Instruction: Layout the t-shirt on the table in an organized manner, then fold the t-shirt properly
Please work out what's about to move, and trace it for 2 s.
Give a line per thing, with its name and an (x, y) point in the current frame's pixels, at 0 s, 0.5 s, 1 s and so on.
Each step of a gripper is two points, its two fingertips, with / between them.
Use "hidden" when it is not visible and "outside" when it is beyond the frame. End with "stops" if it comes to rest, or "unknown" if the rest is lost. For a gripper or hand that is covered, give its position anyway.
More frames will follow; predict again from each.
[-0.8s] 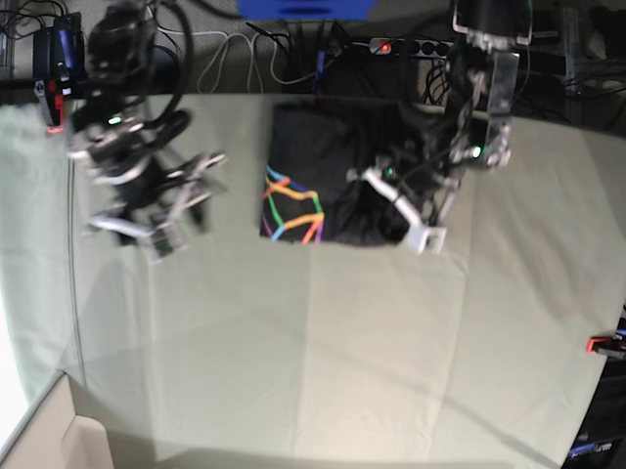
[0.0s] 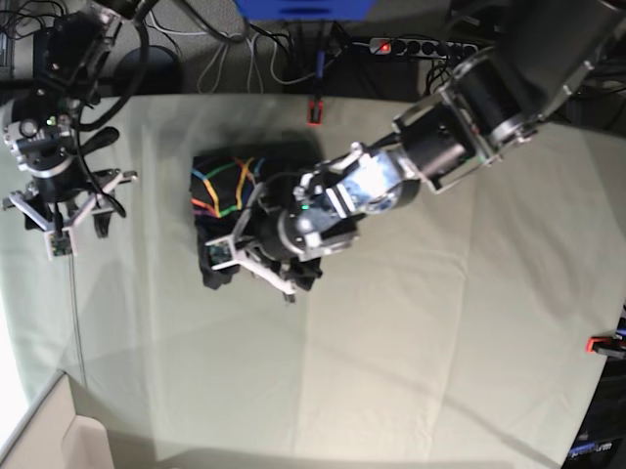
black t-shirt with colorful lines: (260, 220) (263, 228) (265, 234) stops
robot's left gripper: (244, 253)/(241, 244) (247, 279)/(241, 249) (266, 347)/(252, 315) (509, 242)/(508, 242) (463, 69)/(463, 69)
robot's right gripper: (102, 231)/(70, 236) (99, 226)/(68, 231) (101, 226)/(69, 230) (96, 187)/(95, 187) (117, 51)/(116, 51)

